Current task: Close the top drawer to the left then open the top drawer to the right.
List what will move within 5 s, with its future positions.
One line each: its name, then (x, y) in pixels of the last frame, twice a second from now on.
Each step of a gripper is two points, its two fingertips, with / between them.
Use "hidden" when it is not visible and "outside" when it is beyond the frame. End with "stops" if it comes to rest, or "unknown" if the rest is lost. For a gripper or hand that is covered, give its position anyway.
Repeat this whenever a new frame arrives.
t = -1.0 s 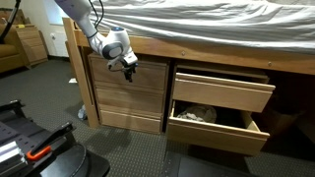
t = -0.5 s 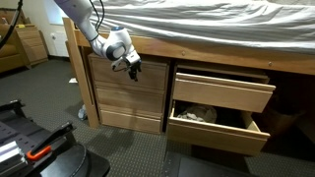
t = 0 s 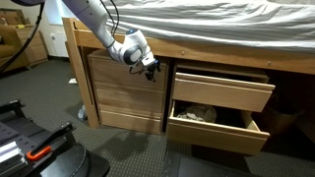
gripper: (155, 80)/(160, 71) (161, 79)/(162, 70) (176, 74)/(173, 66) (180, 75)/(180, 65) (181, 75)/(181, 66) (175, 79)/(173, 70) (176, 77)/(176, 68) (179, 77)/(179, 67) (185, 77)/(187, 68) (181, 81)/(180, 73) (181, 81)/(180, 72)

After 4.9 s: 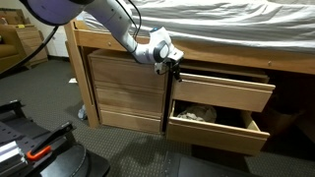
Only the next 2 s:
wooden drawer with blue and black clothes: (222, 90) (222, 90) (227, 98) (233, 107) (235, 110)
gripper: (181, 81)/(180, 72) (181, 81)/(180, 72) (191, 91)/(188, 82) (217, 107)/(211, 95) (217, 107)/(211, 95)

